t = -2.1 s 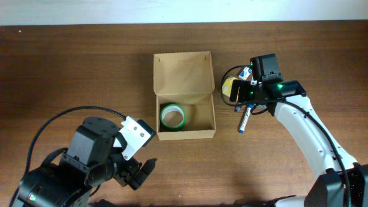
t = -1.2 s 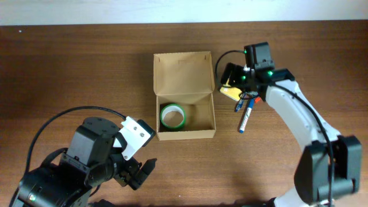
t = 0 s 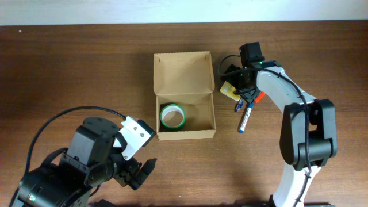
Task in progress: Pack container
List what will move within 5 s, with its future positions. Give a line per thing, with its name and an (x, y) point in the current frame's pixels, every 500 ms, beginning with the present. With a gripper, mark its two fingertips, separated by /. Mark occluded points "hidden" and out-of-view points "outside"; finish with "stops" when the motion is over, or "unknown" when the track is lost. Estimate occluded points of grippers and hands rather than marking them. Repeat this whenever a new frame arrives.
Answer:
white marker with blue cap: (246, 116) (249, 117) (252, 118) stops
blue ballpoint pen: (243, 96) (247, 96) (250, 97) stops
robot's right gripper: (225, 80)/(243, 96) (224, 82)/(242, 97) (228, 87)/(248, 99) (230, 92)/(249, 99) (231, 93)/(253, 100) (225, 86)/(249, 90) (223, 91)/(247, 93) (223, 93)/(247, 95) (226, 93)/(245, 95) (229, 94)/(243, 95) (231, 91)/(245, 92)

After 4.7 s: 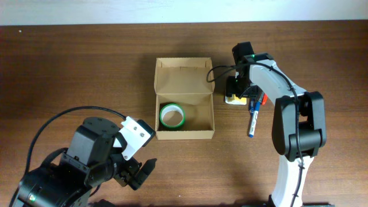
yellow sticky-note pad: (236, 94) (238, 85) (242, 63) (215, 62) (192, 93) (195, 108) (197, 110) (198, 112) stops
robot's right gripper: (230, 95)/(244, 96) (232, 86)/(247, 87) (235, 62)/(251, 64) (204, 65)/(221, 63) (182, 100)/(197, 96) (190, 110)/(204, 108) (189, 108)/(210, 106) (191, 111)/(210, 108) (186, 84)/(207, 81) (243, 63)/(266, 67) (263, 67)/(286, 74)

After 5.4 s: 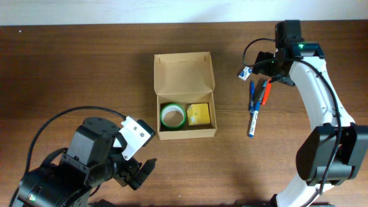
orange stapler: (264, 92) (264, 92) (264, 92) (264, 92) (264, 92) (264, 92) (264, 92) (265, 92) (265, 93) (270, 82) (249, 67)
robot's right gripper: (258, 69)/(282, 78) (257, 73)/(282, 82) (259, 81)/(282, 91) (260, 84)/(281, 94) (260, 86)/(279, 95) (256, 84)/(275, 92) (255, 88)/(273, 95) (259, 92)/(269, 96) (263, 94)/(266, 94) (268, 83)/(270, 83) (247, 66)/(249, 66)

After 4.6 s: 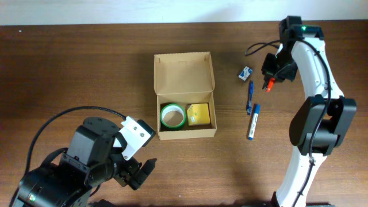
orange stapler: (271, 79) (243, 64) (218, 78) (192, 91) (189, 99) (186, 108) (192, 109) (198, 109) (205, 108) (205, 112) (206, 115)
robot's right gripper: (268, 80)/(270, 81) (238, 64)/(240, 65) (206, 76)/(208, 76) (189, 91)/(191, 90) (188, 107)/(190, 105) (185, 110)/(186, 108) (189, 107)/(190, 105) (197, 110)/(200, 109) (204, 108)/(206, 107) (204, 111)/(206, 111) (200, 112)/(210, 111)

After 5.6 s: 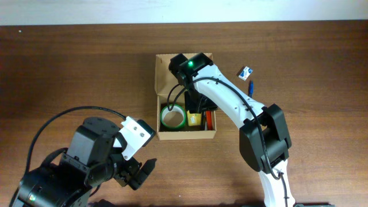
small blue and white staple box: (246, 73) hidden hidden (246, 73) (246, 73) (246, 73) (246, 73) (245, 73) (243, 73) (240, 71) (240, 68)
robot's right gripper: (200, 112)/(211, 111) (199, 109)/(210, 106) (200, 83)/(215, 81) (248, 65)/(263, 68) (248, 53)/(269, 60) (243, 46)/(265, 54) (239, 58)/(257, 69) (234, 63)/(251, 76) (235, 67)/(246, 76) (237, 69)/(244, 74) (238, 71)/(242, 74)

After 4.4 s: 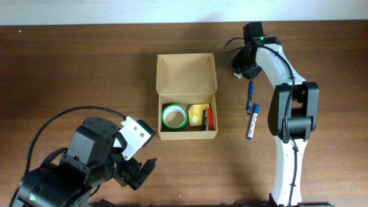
small blue and white staple box: (240, 72) (240, 69) (239, 62) (233, 43) (208, 57) (192, 79) (184, 101) (178, 112) (177, 114) (177, 119) (177, 119)
robot's right gripper: (237, 69)/(244, 74) (238, 70)/(242, 73) (240, 55)/(245, 57) (227, 41)/(232, 42) (192, 54)/(198, 54) (198, 75)/(204, 74) (178, 106)/(183, 104) (175, 113)/(180, 111) (172, 113)/(180, 110) (175, 118)/(185, 114) (200, 78)/(213, 75)

